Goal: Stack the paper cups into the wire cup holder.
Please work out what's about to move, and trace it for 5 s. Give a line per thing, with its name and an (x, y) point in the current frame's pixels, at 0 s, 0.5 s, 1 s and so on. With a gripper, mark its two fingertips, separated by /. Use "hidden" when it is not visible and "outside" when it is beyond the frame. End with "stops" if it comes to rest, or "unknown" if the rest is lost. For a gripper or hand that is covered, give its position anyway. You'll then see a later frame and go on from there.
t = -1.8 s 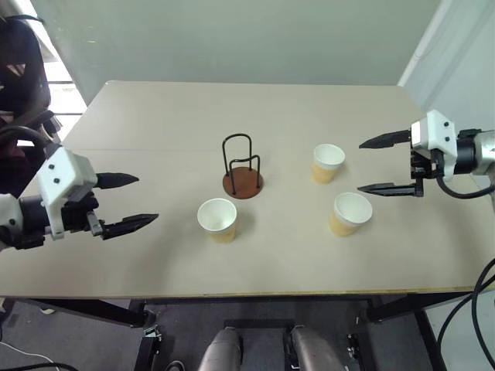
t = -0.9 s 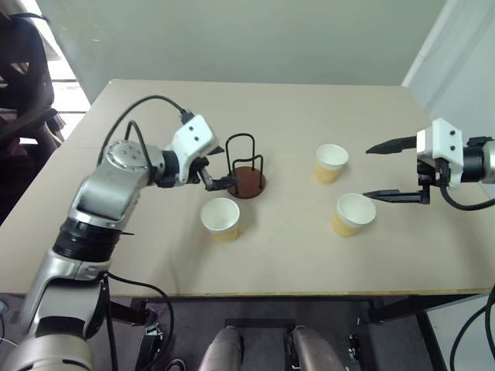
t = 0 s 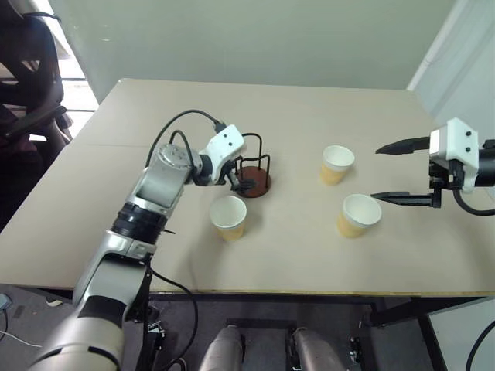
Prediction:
wire cup holder with wooden base: (251, 170) (253, 168) (261, 158) (280, 165) (293, 192) (297, 220) (298, 240) (297, 247) (293, 249) stops
left gripper: (243, 158)/(256, 183) (251, 165)/(257, 175) (260, 159)/(263, 164) (274, 168)/(276, 172) (290, 195)/(290, 199) (298, 223)/(299, 227) (299, 242)/(300, 246) (299, 242)/(302, 257) (291, 232)/(298, 264) (268, 222)/(278, 261) (238, 218)/(241, 261)
right gripper: (375, 152)/(370, 196) (376, 152)/(370, 195) (376, 151)/(371, 195) (377, 151)/(371, 194) (378, 150)/(372, 193) (379, 147)/(373, 191) (379, 147)/(372, 190) (378, 148)/(372, 191) (378, 148)/(372, 192) (376, 152)/(370, 197) (367, 176)/(367, 218)

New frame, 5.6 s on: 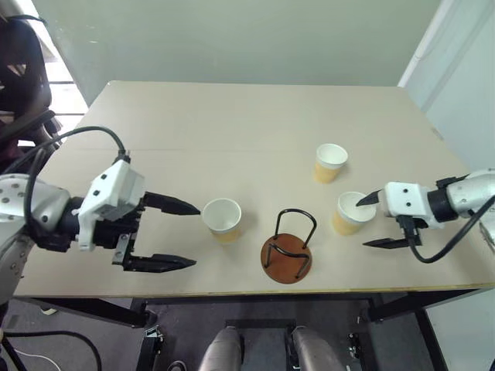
yellow paper cup: (353, 213) (352, 209) (350, 192) (312, 186) (299, 218) (301, 221) (283, 245) (285, 246) (285, 246) (287, 245) (291, 246)
yellow paper cup: (223, 221) (221, 221) (220, 222) (217, 222) (217, 222) (217, 222) (217, 222) (217, 222) (219, 223) (236, 193) (275, 180)
left gripper: (201, 213)/(196, 262) (197, 213)/(193, 262) (192, 210)/(190, 260) (188, 211)/(186, 259) (189, 213)/(187, 260) (188, 211)/(188, 258) (189, 209)/(189, 257) (219, 203)/(217, 243) (222, 222)/(224, 239) (237, 199)/(242, 211) (271, 188)/(276, 203)
right gripper: (356, 205)/(362, 244) (357, 208)/(357, 232) (361, 197)/(351, 209) (340, 186)/(323, 209) (319, 219)/(306, 240) (318, 224)/(307, 242) (296, 217)/(318, 265) (330, 152)/(340, 205) (339, 152)/(346, 205) (358, 152)/(365, 207) (377, 153)/(380, 209)

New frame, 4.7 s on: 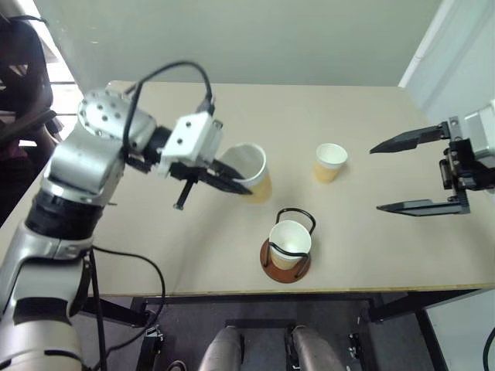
wire cup holder with wooden base: (287, 250) (291, 251) (296, 254) (298, 254) (298, 254) (297, 253) (295, 253) (292, 253) (287, 251) (285, 251) (283, 250)
yellow paper cup: (289, 245) (293, 247) (300, 250) (301, 250) (301, 250) (300, 250) (298, 249) (295, 249) (290, 247) (288, 247) (285, 247)
yellow paper cup: (247, 172) (286, 189) (308, 211) (306, 222) (307, 232) (304, 245) (301, 245) (298, 245) (291, 243) (290, 244) (287, 243)
left gripper: (245, 179)/(253, 193) (281, 197)/(284, 212) (301, 219)/(301, 234) (299, 231)/(298, 244) (305, 233)/(293, 247) (295, 223)/(274, 245) (258, 196)/(247, 230) (221, 170)/(220, 216) (204, 169)/(210, 217) (195, 168)/(203, 216) (195, 179)/(195, 227)
right gripper: (369, 151)/(376, 208) (380, 154)/(382, 210) (388, 155)/(385, 213) (390, 154)/(387, 213) (392, 151)/(387, 209) (384, 150)/(378, 204) (361, 151)/(358, 195) (339, 152)/(337, 185) (328, 157)/(326, 185) (330, 155)/(323, 172) (338, 160)/(321, 178)

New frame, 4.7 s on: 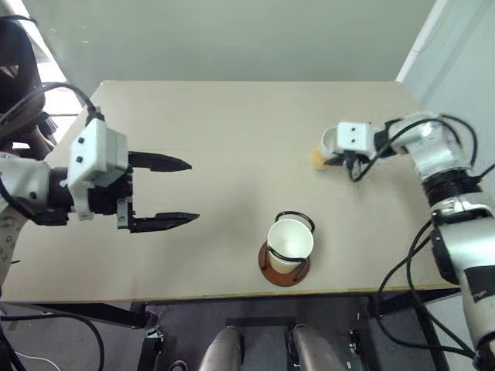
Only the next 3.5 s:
yellow paper cup: (329, 148) (320, 166) (304, 198) (297, 215) (295, 220) (293, 224) (286, 237) (286, 241)
left gripper: (193, 167)/(200, 215) (196, 186)/(192, 235) (193, 191)/(187, 239) (190, 192)/(184, 240) (189, 192)/(183, 240) (189, 190)/(184, 239) (189, 187)/(185, 235) (178, 184)/(176, 232)
right gripper: (333, 153)/(323, 163) (342, 165)/(319, 188) (325, 197)/(306, 221) (314, 215)/(298, 238) (310, 220)/(295, 243) (293, 214)/(303, 262) (277, 214)/(303, 272) (337, 169)/(348, 218)

